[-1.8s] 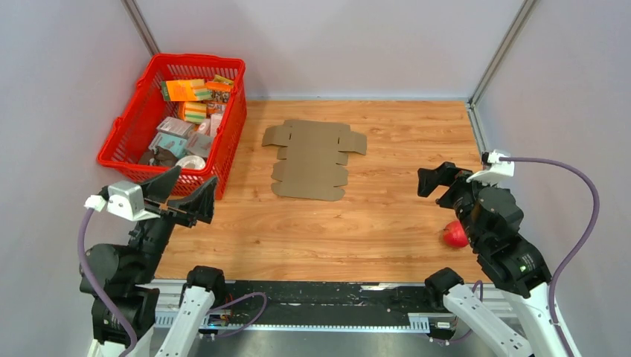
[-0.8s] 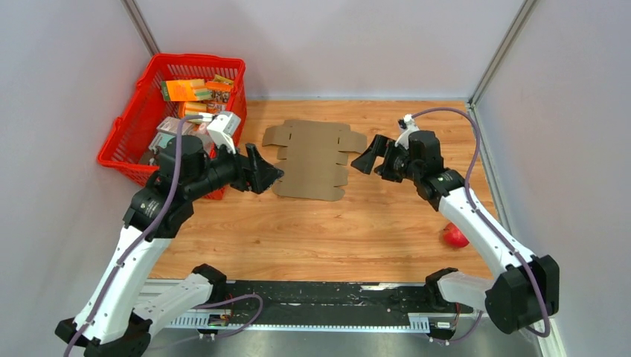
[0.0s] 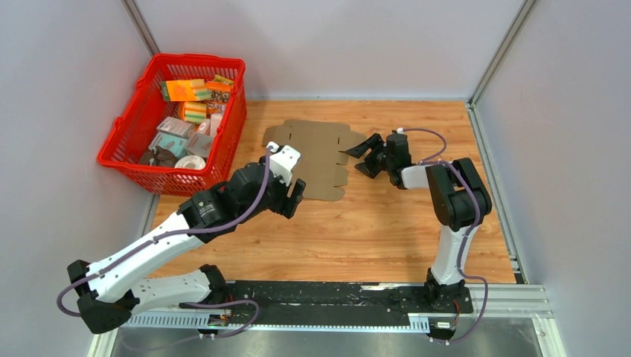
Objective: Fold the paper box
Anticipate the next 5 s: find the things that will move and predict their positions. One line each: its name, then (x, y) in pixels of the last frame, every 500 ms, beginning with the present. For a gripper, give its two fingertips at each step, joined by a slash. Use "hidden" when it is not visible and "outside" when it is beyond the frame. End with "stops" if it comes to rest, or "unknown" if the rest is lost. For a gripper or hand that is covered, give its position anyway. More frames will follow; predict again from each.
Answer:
brown cardboard box blank: (313, 159) (314, 157) (322, 157) (357, 159) (385, 171) (385, 175) (388, 176) (336, 216) (320, 229) (319, 233) (317, 235)
robot's left gripper: (282, 182)/(302, 195) (274, 188)/(294, 201) (269, 189)/(289, 203) (264, 191)/(286, 204) (266, 192)/(290, 204) (247, 195)/(271, 201) (250, 199)/(275, 204) (236, 209)/(261, 208) (250, 208)/(274, 206) (259, 213)/(281, 213) (265, 204)/(287, 205)
robot's right gripper: (348, 151)/(357, 164) (350, 142)/(352, 152) (356, 141)/(356, 141) (387, 118)/(387, 118) (386, 144)/(386, 144) (387, 141)/(387, 141) (376, 149)/(377, 149) (302, 200)/(323, 183) (320, 197)/(339, 186) (336, 213)/(340, 212) (360, 210)/(373, 211)

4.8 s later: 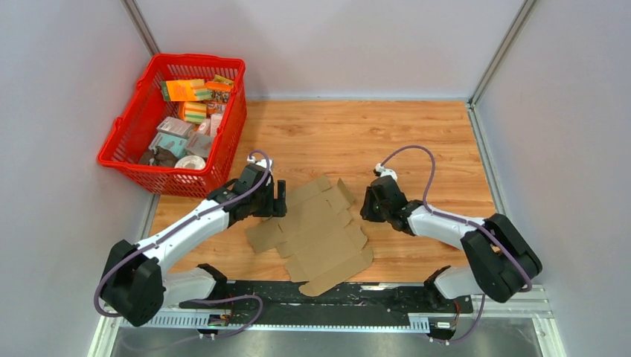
brown cardboard box blank: (317, 235) (317, 236) (317, 237) (320, 236) (326, 232) (330, 228) stops
robot's left gripper: (264, 209)/(285, 210) (259, 206)/(282, 207) (262, 210)/(283, 211) (268, 202)/(289, 204) (283, 196)/(297, 197) (301, 191)/(301, 191) (305, 187)/(305, 187) (289, 187)/(304, 187) (287, 181)/(301, 183) (294, 183)/(301, 184) (283, 195)/(296, 196)
robot's right gripper: (361, 212)/(366, 213) (334, 185)/(353, 180) (321, 187)/(328, 184) (344, 187)/(344, 187) (353, 185)/(353, 185) (354, 184)/(355, 184) (353, 179)/(354, 179) (345, 178)/(361, 177) (335, 185)/(349, 183) (335, 208)/(342, 208) (331, 208)/(339, 208)

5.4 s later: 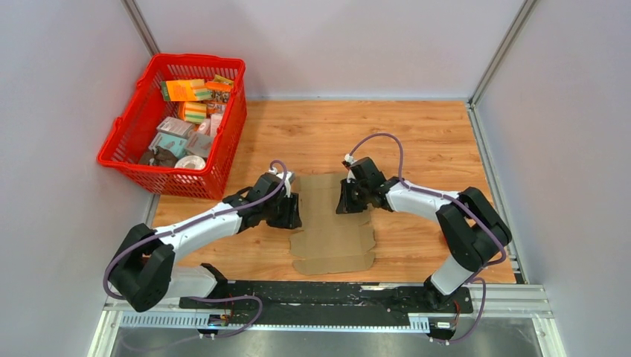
brown cardboard box blank: (329, 223) (329, 222) (333, 220) (332, 220) (332, 220) (333, 222) (332, 221) (323, 220) (313, 225) stops
robot's left gripper: (289, 222)/(300, 223) (293, 224)/(305, 224) (306, 221)/(315, 222) (317, 219)/(327, 219) (294, 189)/(308, 190) (294, 181)/(303, 182) (300, 184)/(300, 184) stops
robot's right gripper: (337, 211)/(337, 211) (339, 214)/(339, 214) (337, 212)/(337, 212) (334, 212)/(334, 212) (334, 213)/(335, 213) (332, 210)/(340, 209) (338, 173)/(349, 170) (334, 171)/(342, 164) (332, 177)/(341, 170) (329, 175)/(337, 170) (328, 186)/(329, 185)

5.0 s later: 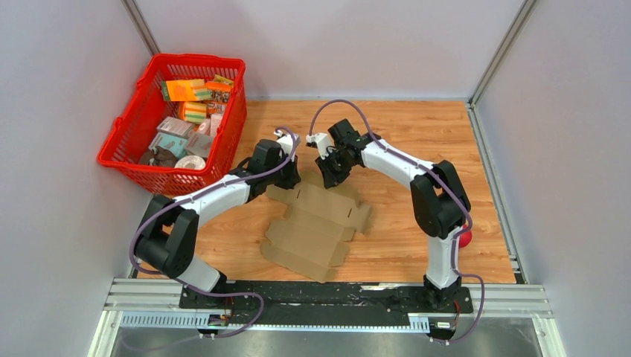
brown cardboard box blank: (315, 224) (320, 215) (327, 218) (327, 215) (326, 213) (326, 208) (323, 208) (320, 209) (328, 209) (341, 211) (345, 203)
robot's left gripper: (300, 180)/(300, 180) (293, 182)/(300, 183) (297, 179)/(305, 181) (303, 169)/(310, 172) (307, 169)/(307, 169) (302, 168)/(302, 168) (300, 171)/(300, 171) (297, 172)/(297, 172) (297, 174)/(297, 174) (292, 182)/(302, 183) (268, 196)/(277, 197)
robot's right gripper: (327, 186)/(329, 185) (335, 177)/(335, 177) (338, 176)/(338, 176) (336, 173)/(336, 173) (337, 173)/(340, 165) (333, 164)/(361, 160) (322, 173)/(333, 193) (334, 164)/(338, 182) (329, 163)/(331, 170) (332, 172)/(332, 172) (334, 166)/(334, 166)

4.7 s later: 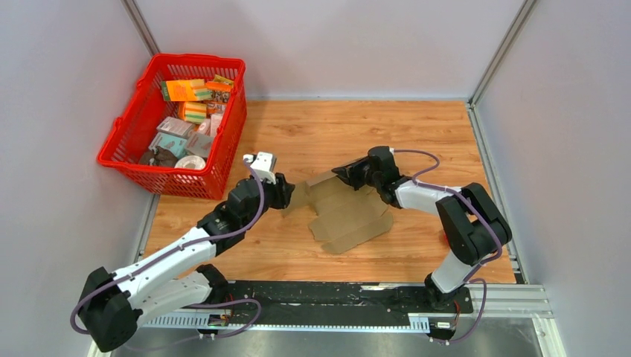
brown cardboard box blank: (345, 207) (345, 199) (346, 195) (349, 197) (352, 198) (355, 199) (359, 199) (355, 204) (354, 209) (351, 212) (344, 217)
robot's left gripper: (283, 182)/(293, 184) (271, 202)/(280, 204) (299, 199)/(305, 203) (305, 199)/(313, 203) (306, 201)/(315, 204) (311, 202)/(321, 207) (313, 193)/(322, 196) (314, 189)/(314, 189) (312, 189)/(316, 189) (315, 187)/(315, 187) (310, 193)/(310, 193)
robot's right gripper: (334, 170)/(334, 170) (334, 165)/(334, 165) (332, 163)/(332, 163) (332, 164)/(332, 165) (337, 170)/(337, 170) (339, 170)/(339, 170) (339, 170)/(339, 170) (342, 171)/(342, 171) (343, 174)/(343, 174) (347, 175)/(347, 175) (347, 188)/(362, 196)

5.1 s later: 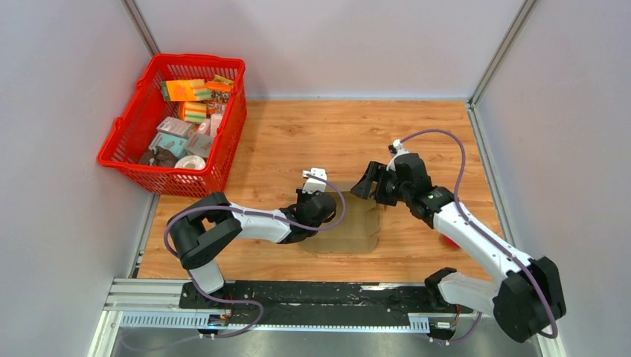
robot's right gripper: (352, 190)/(370, 194) (356, 187)/(371, 189) (352, 193)/(359, 197) (355, 191)/(355, 191) (354, 190)/(354, 190) (369, 186)/(378, 188) (374, 208)/(375, 208) (369, 211)/(369, 211) (357, 205)/(358, 205) (355, 207)/(356, 207) (358, 221)/(362, 221)

